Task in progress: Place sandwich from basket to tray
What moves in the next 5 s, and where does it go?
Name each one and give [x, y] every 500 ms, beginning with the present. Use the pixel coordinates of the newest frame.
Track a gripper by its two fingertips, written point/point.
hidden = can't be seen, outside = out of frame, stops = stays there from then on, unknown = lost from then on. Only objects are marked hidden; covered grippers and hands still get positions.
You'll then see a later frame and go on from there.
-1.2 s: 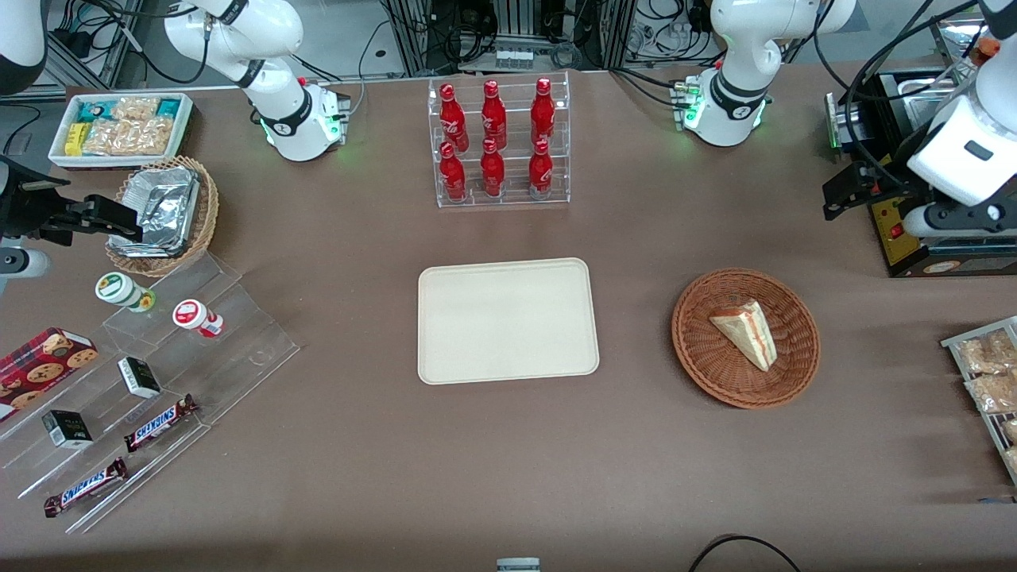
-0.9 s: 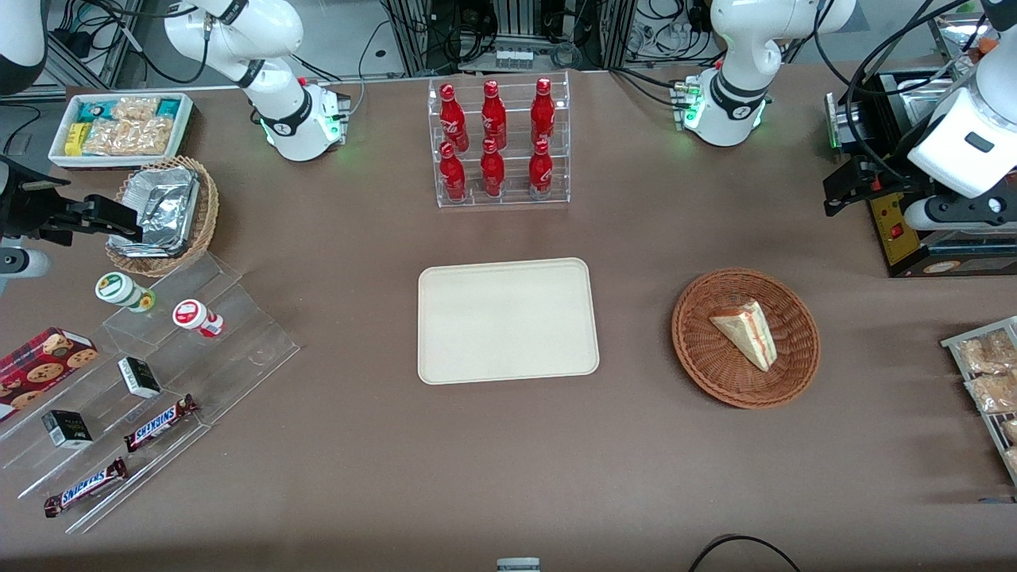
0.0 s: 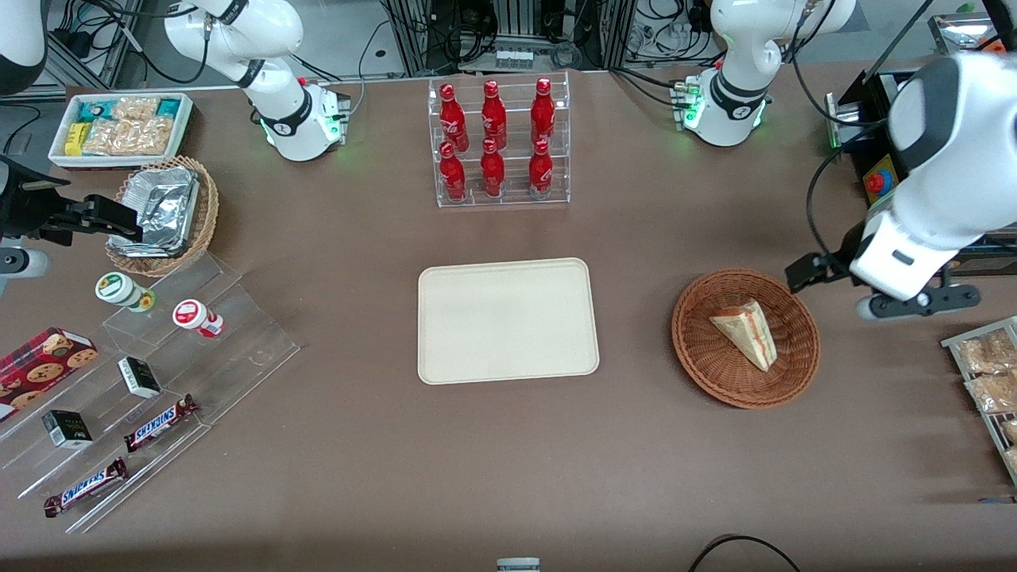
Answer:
triangular sandwich: [747, 334] [747, 334] [747, 334] [747, 334] [747, 334] [761, 334] [691, 316] [579, 312] [516, 321] [513, 319] [509, 318]
gripper: [794, 287]/[851, 279] [762, 316]/[805, 297] [743, 317]/[781, 299] [732, 323]/[768, 305] [732, 324]/[754, 313] [754, 317]/[765, 312] [685, 288]/[694, 286] [565, 282]/[573, 281] [510, 293]/[517, 293] [502, 295]/[508, 295] [494, 299]/[515, 300]

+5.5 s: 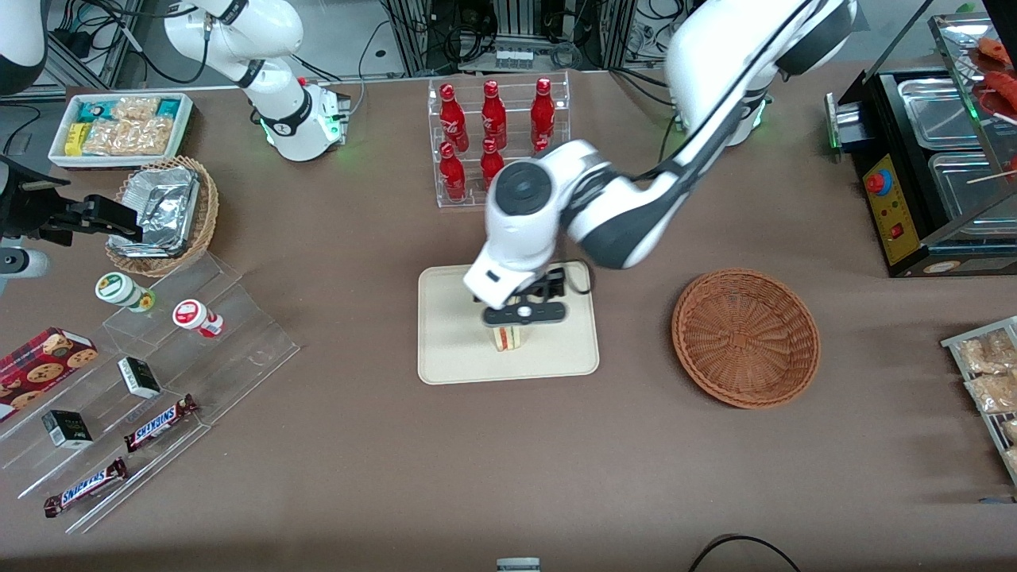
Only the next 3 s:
gripper: [494, 304]/[543, 301] [627, 287]/[685, 276] [755, 250]/[819, 246] [812, 217]/[879, 217] [829, 210]/[896, 211] [842, 231]/[912, 231] [848, 214]/[919, 213]

